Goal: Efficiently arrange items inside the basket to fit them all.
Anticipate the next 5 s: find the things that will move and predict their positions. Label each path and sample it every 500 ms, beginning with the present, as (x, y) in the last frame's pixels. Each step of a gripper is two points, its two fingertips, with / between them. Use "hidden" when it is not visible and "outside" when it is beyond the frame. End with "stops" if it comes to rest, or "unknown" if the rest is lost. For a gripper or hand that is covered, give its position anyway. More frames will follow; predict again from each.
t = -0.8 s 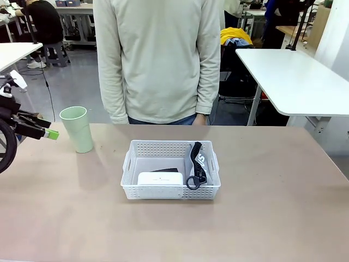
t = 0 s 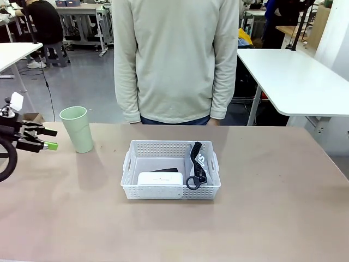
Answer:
light green plastic cup: (77, 129) (77, 129) (78, 130) (78, 130) (78, 131) (79, 132) (75, 130) (67, 126) (76, 124) (124, 126) (151, 131)
robot's left gripper: (55, 148)/(56, 134) (66, 147)/(65, 134) (76, 148)/(75, 135) (84, 146)/(84, 133) (84, 140)/(85, 128) (87, 138)/(89, 127) (86, 137)/(87, 127) (68, 130)/(73, 122) (73, 133)/(81, 120) (117, 142)/(130, 123) (141, 145)/(153, 124)

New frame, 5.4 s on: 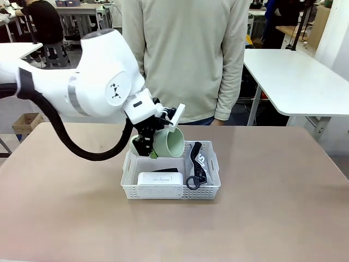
light green plastic cup: (160, 143) (163, 140) (156, 145) (160, 147) (158, 152) (159, 154) (159, 160) stops
robot's left gripper: (155, 156)/(165, 136) (162, 153)/(169, 134) (157, 158)/(161, 141) (163, 159)/(166, 143) (159, 165)/(163, 149) (160, 167)/(164, 151) (160, 167)/(164, 150) (162, 163)/(165, 146) (140, 134)/(146, 123) (2, 110)/(29, 113) outside

